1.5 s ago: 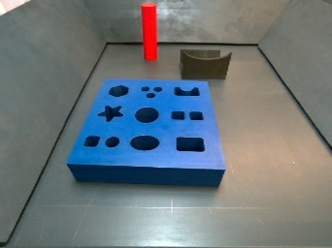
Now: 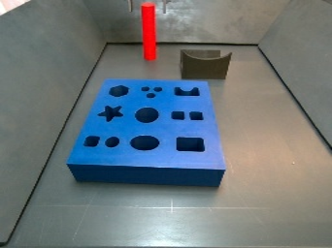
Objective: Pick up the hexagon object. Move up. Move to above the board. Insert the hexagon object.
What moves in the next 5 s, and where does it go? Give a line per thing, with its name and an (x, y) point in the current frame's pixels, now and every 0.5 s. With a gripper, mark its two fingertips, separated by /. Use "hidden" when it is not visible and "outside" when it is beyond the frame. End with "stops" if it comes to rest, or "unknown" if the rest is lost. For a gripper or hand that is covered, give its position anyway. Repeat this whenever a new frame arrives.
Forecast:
red hexagonal peg: (149, 31) (147, 31) (145, 31) (144, 26) (144, 20) (144, 15) (136, 7) (128, 0) (130, 0) (138, 0) (154, 0)
gripper: (164, 13)/(135, 12) (162, 20)/(133, 19) (152, 24)/(139, 23) (152, 24)/(139, 23) (152, 22)/(139, 22) (151, 3)/(137, 3) outside outside outside outside outside

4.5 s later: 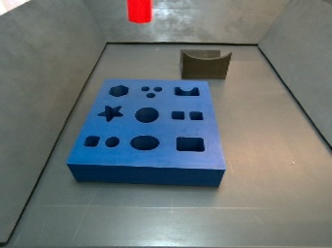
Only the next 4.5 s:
red hexagonal peg: (138, 0) (154, 0) (154, 0) (138, 1) (128, 8) (123, 27) (118, 46) (115, 58) (113, 65) (112, 71)
gripper: outside outside outside outside outside (133, 27)/(110, 24) (130, 41)/(109, 39) (128, 47)/(107, 44) (132, 49)/(112, 47) (122, 65)/(104, 65)

